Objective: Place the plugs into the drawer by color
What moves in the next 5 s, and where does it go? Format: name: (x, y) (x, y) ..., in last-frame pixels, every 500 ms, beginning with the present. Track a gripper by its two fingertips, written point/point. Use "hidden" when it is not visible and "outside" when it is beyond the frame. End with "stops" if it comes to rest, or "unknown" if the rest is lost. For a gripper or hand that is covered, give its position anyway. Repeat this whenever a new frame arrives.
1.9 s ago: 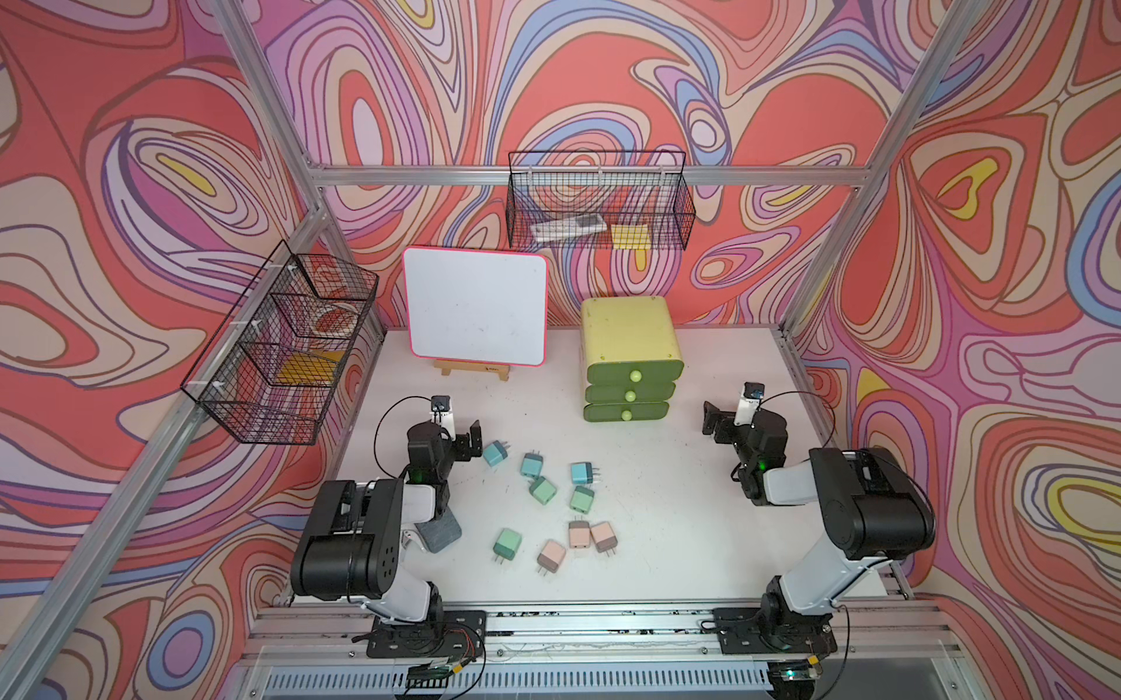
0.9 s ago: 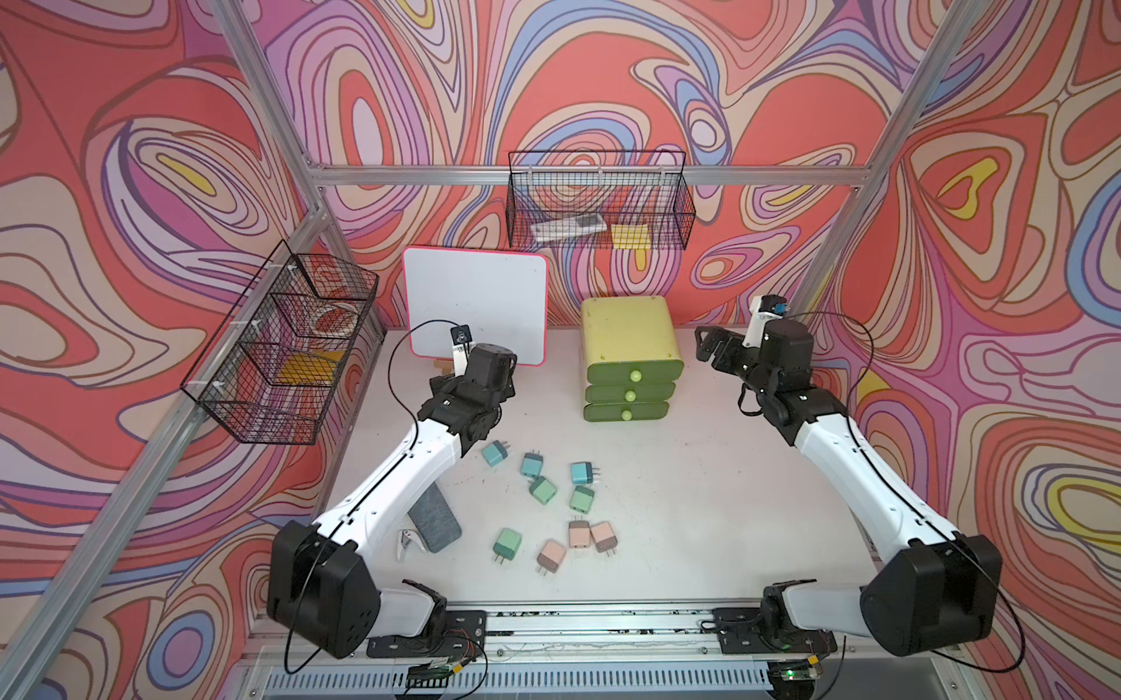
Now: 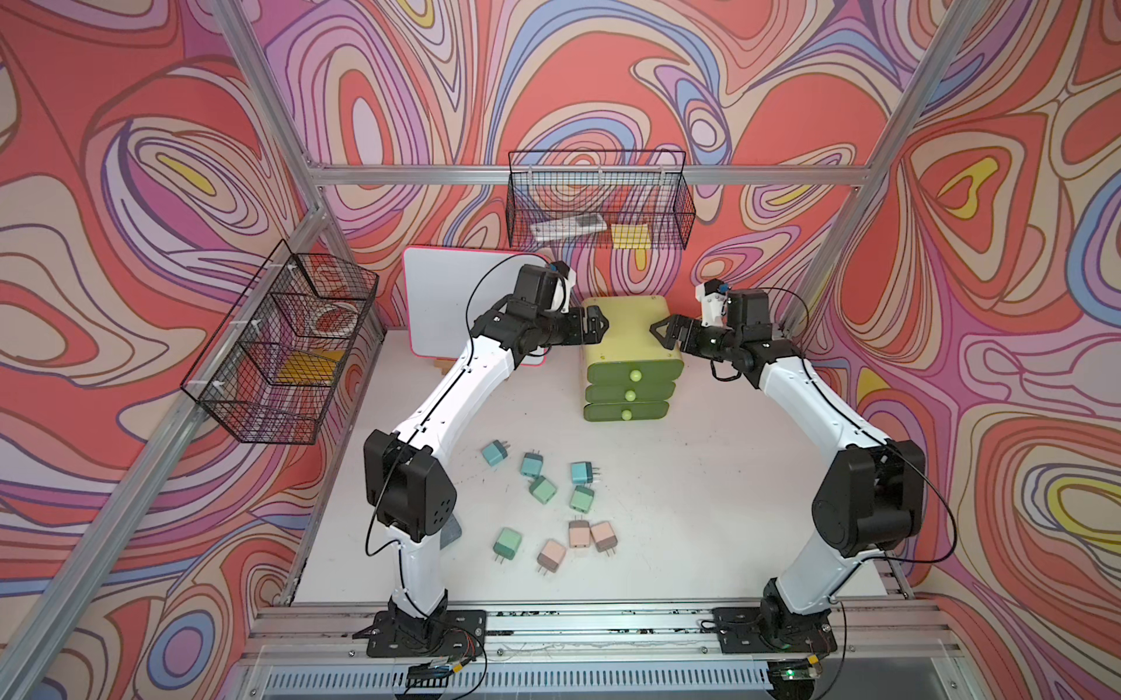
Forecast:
robot's left gripper: (573, 328)/(608, 324) (582, 343)/(615, 336) (587, 354)/(617, 345) (584, 366)/(614, 358) (585, 347)/(620, 343) (570, 338)/(604, 332) (573, 348)/(605, 341) stops
robot's right gripper: (653, 329)/(684, 338) (647, 333)/(676, 342) (645, 334)/(672, 343) (630, 330)/(658, 334) (641, 326)/(675, 329) (654, 354)/(680, 365) (642, 346)/(664, 358) (640, 346)/(659, 354) (651, 361)/(657, 365) (644, 361)/(648, 366) (641, 361)/(644, 365)

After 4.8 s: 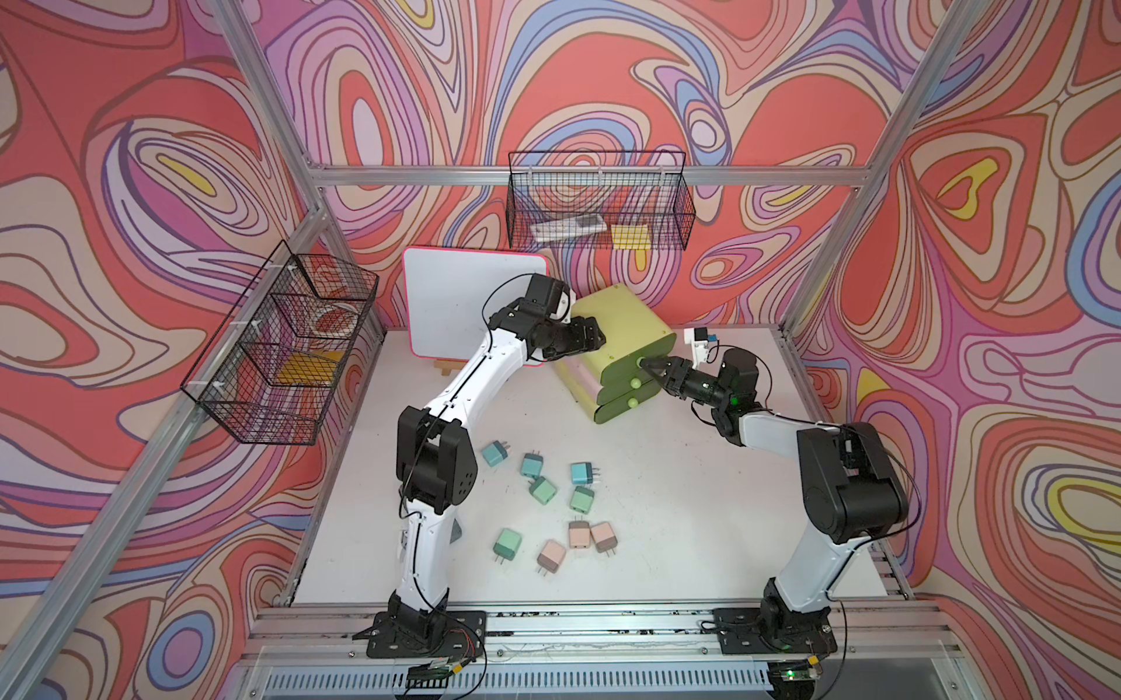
green drawer with knob: (625, 343) (625, 343) (630, 348) (637, 357) (644, 366) stops
robot's left gripper: (578, 348)/(606, 339) (578, 349)/(606, 339) (578, 349)/(606, 340) (578, 347)/(606, 338) (576, 346)/(605, 338) (576, 346)/(605, 338) (584, 344)/(613, 336) (585, 349)/(616, 341) (554, 352)/(588, 344) (548, 363)/(582, 355) (551, 365)/(584, 357)
robot's right gripper: (642, 362)/(645, 367) (641, 358)/(643, 362) (642, 360)/(643, 363) (652, 373)/(655, 377) (665, 392)/(668, 395) (664, 398)/(668, 401) (669, 398)/(683, 403) (615, 456)/(634, 450) (584, 470)/(601, 455) (578, 478)/(592, 462) (576, 479)/(590, 461)

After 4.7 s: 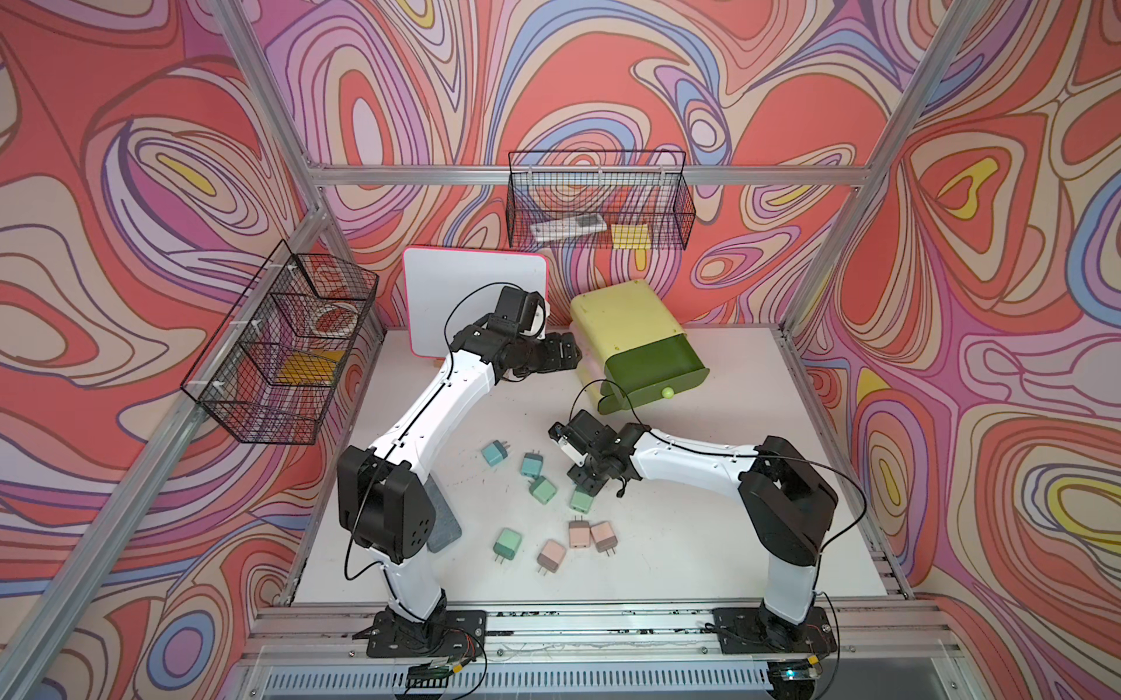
robot's left gripper: (548, 363)/(582, 355) (554, 365)/(586, 356) (557, 366)/(589, 356) (557, 366)/(589, 357) (556, 366)/(589, 356) (557, 349)/(590, 339) (570, 326)/(603, 317) (583, 330)/(615, 323) stops
robot's right gripper: (578, 481)/(592, 464) (575, 476)/(592, 457) (579, 468)/(597, 452) (581, 475)/(598, 460) (583, 471)/(597, 459) (584, 462)/(599, 452) (602, 419)/(620, 410) (666, 357)/(685, 352) (670, 364)/(689, 358) (665, 355)/(691, 346) (583, 426)/(607, 412)

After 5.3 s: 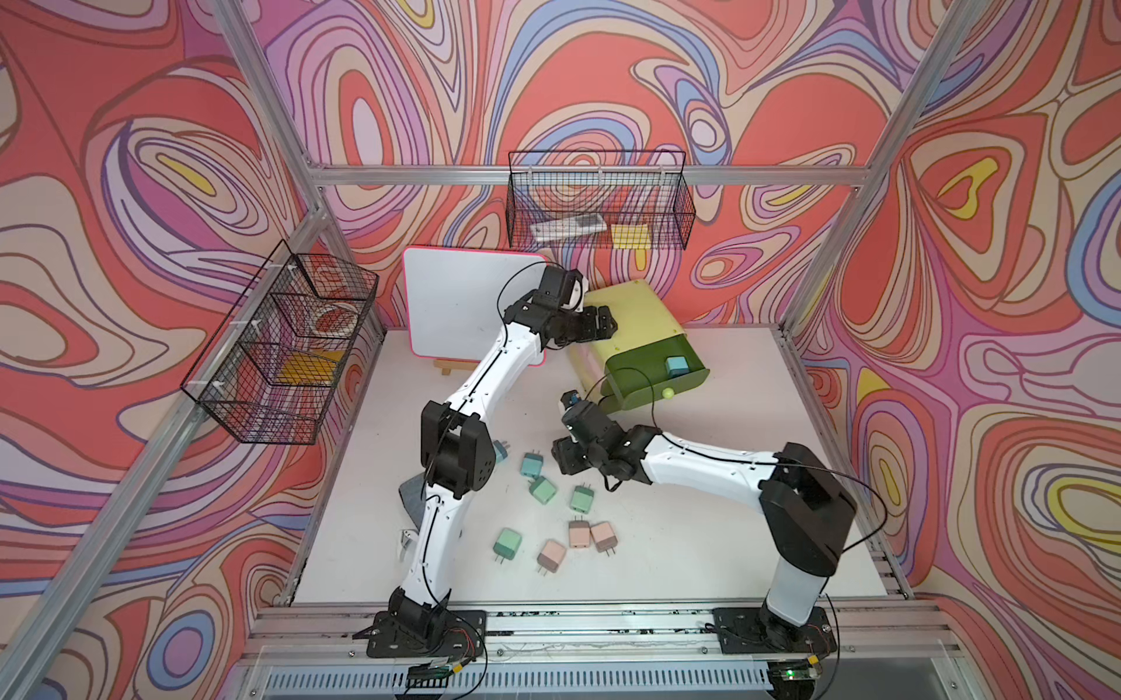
robot's right gripper: (554, 453)/(579, 443) (520, 460)/(552, 445) (521, 461)/(552, 446) (535, 466)/(559, 455) (540, 463)/(558, 455) (557, 446)/(575, 438) (655, 354)/(675, 349) (652, 356)/(670, 350) (654, 366)/(672, 360) stops

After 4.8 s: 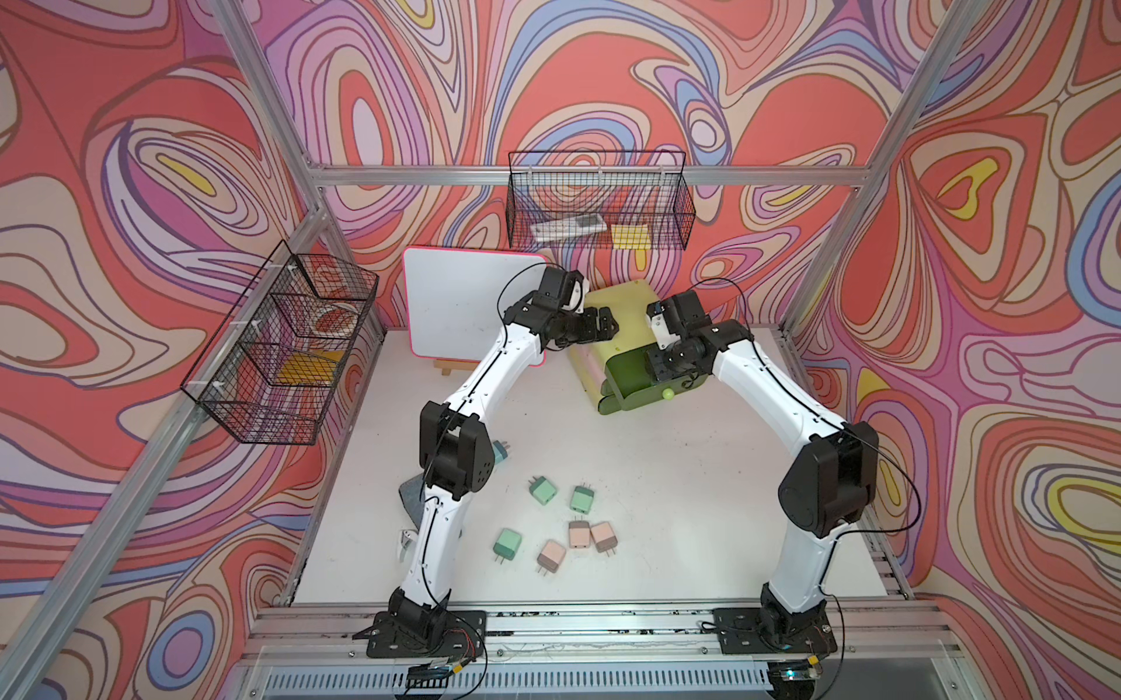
blue plug: (494, 453) (494, 453) (494, 453) hidden hidden hidden hidden hidden hidden (522, 460) (522, 460)
robot's right gripper: (649, 368)/(674, 360) (623, 376)/(648, 364) (532, 472)/(550, 458) (495, 447)/(514, 432) (481, 441)/(503, 424) (491, 449)/(514, 430) (511, 456)/(534, 439) (505, 452)/(529, 436) (510, 462)/(535, 446) (500, 443)/(525, 430) (508, 454)/(532, 442)

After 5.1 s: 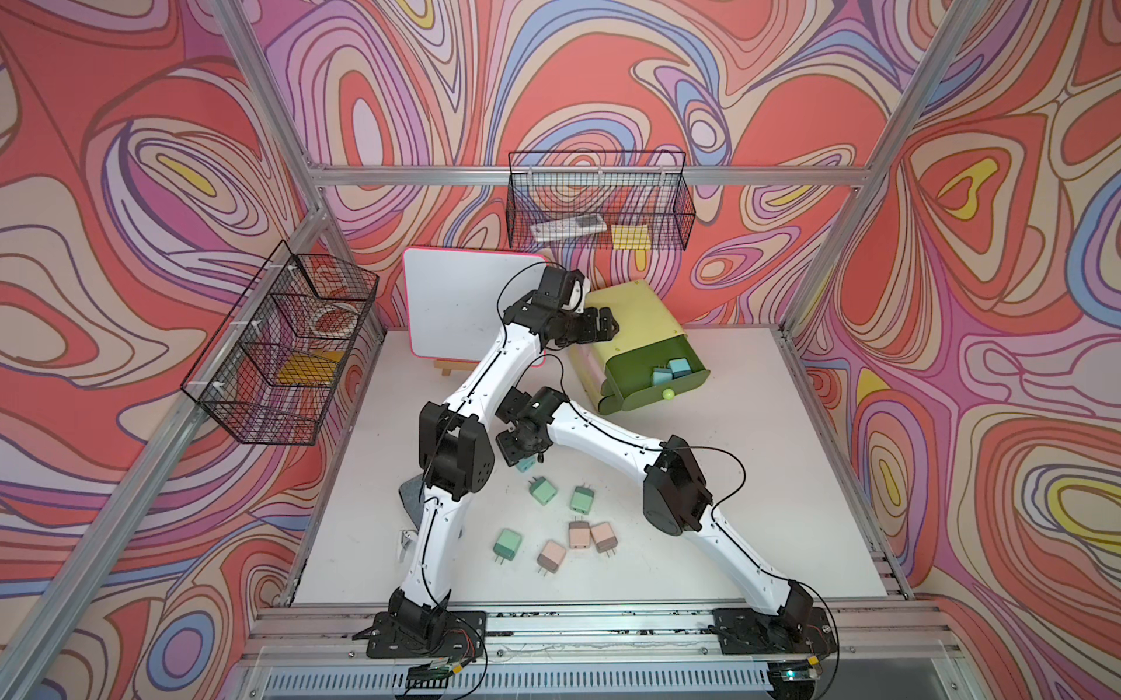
blue plug: (522, 460) hidden hidden hidden hidden hidden hidden hidden hidden (634, 385) (634, 385)
robot's right gripper: (508, 454)/(532, 443) (510, 461)/(530, 451) (511, 460)/(528, 452) (531, 444)/(549, 435) (605, 383)/(624, 377) (619, 367)/(636, 362) (618, 367)/(635, 362) (619, 377)/(636, 372) (616, 378)/(637, 372) (651, 373)/(677, 368) (666, 412)/(691, 411)

